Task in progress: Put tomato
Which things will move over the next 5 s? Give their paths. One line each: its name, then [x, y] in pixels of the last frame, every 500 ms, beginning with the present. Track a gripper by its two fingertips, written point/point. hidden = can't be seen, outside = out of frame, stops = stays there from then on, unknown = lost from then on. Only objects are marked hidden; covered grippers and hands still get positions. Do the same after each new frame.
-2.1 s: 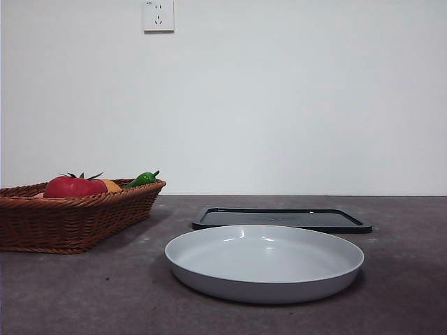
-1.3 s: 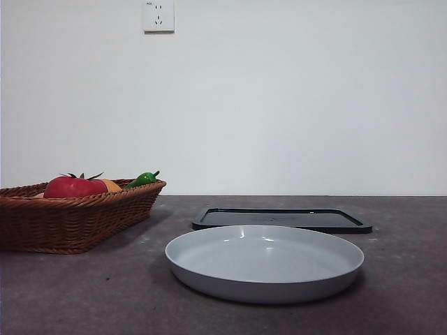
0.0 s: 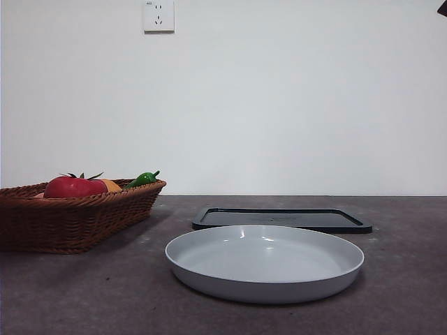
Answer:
red tomato: [75, 200] [75, 200] [75, 200] [75, 200] [75, 200] [75, 200] [78, 183] [112, 111] [188, 100] [247, 169] [260, 228]
left gripper: outside [0, 40]/[30, 12] [22, 105]/[72, 84] [49, 155]/[100, 142] [54, 183]/[105, 180] [59, 202]/[108, 200] [63, 181]/[108, 179] [89, 109]/[140, 105] [163, 103]/[217, 86] [223, 166]/[279, 159] [235, 219]/[293, 222]

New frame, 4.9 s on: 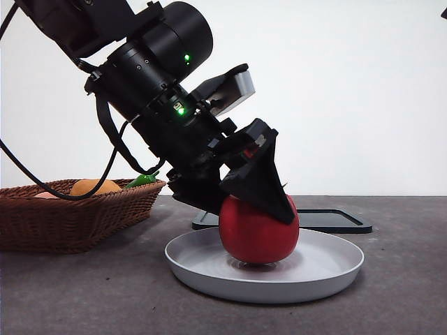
red tomato: [259, 227] [261, 230] [262, 230] [262, 230] [262, 230] [262, 230] [262, 230] [264, 228] [267, 148] [273, 191] [274, 199]
left gripper: [236, 218]/[292, 222] [220, 203]/[281, 199] [158, 103]/[206, 71] [26, 79]/[69, 41] [0, 76]/[43, 37] stops
right gripper: [441, 15]/[446, 59] [442, 16]/[446, 59] [445, 18]/[446, 61] [435, 25]/[446, 68] [327, 40]/[364, 88] [244, 139]/[298, 165] [228, 208]/[290, 208] [232, 232]/[292, 222] [243, 152]/[291, 147] [252, 194]/[293, 189] [252, 201]/[295, 196]

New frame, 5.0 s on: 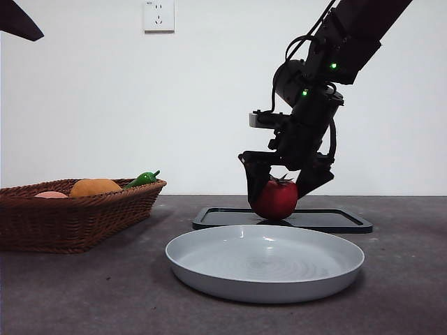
right gripper: [251, 204]/[294, 200] [269, 115]/[318, 121] [342, 22]/[384, 46] [432, 37]/[446, 75] [427, 27]/[446, 66] outside outside outside outside outside outside

